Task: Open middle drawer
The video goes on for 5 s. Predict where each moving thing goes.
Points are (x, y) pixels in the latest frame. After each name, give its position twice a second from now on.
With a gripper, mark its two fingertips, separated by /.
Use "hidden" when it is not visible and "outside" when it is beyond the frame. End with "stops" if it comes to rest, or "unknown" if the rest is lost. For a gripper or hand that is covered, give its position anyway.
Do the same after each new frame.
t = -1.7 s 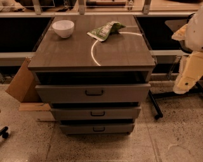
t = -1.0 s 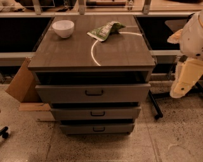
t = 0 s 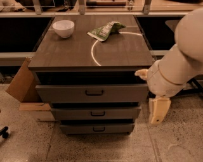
robot gripper: (135, 74)/(154, 124) (129, 84)/(148, 132) (123, 94)/(141, 140) (117, 103)/(135, 146) (112, 109)/(130, 151) (109, 113)/(126, 152) (110, 111)/(127, 146) (110, 110)/(125, 141) (109, 110)/(123, 140) (110, 109)/(122, 140) (110, 108)/(121, 138)

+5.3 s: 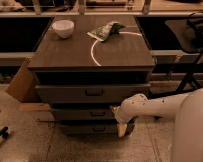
gray drawer with black handle: (96, 112) (96, 112) (96, 112) (96, 112) (96, 115) (96, 120) stops
robot gripper: (110, 106)/(120, 137) (110, 106)/(119, 135) (110, 105)/(118, 134) (110, 106)/(117, 133) (110, 112)/(116, 132) (112, 121)/(115, 132) (113, 125)/(115, 133) (112, 124)/(114, 132) (112, 123)/(114, 132) (111, 116)/(118, 140) (110, 113)/(122, 145)

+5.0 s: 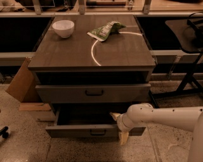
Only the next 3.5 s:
gray drawer with black handle: (95, 121) (95, 121) (95, 121) (95, 124) stops
robot gripper: (110, 113)/(122, 145) (112, 119)/(123, 146) (113, 124)/(120, 143) (114, 128)/(117, 141) (115, 131)/(120, 144) (115, 128)/(123, 148) (114, 120)/(127, 153) (116, 120)/(129, 153)

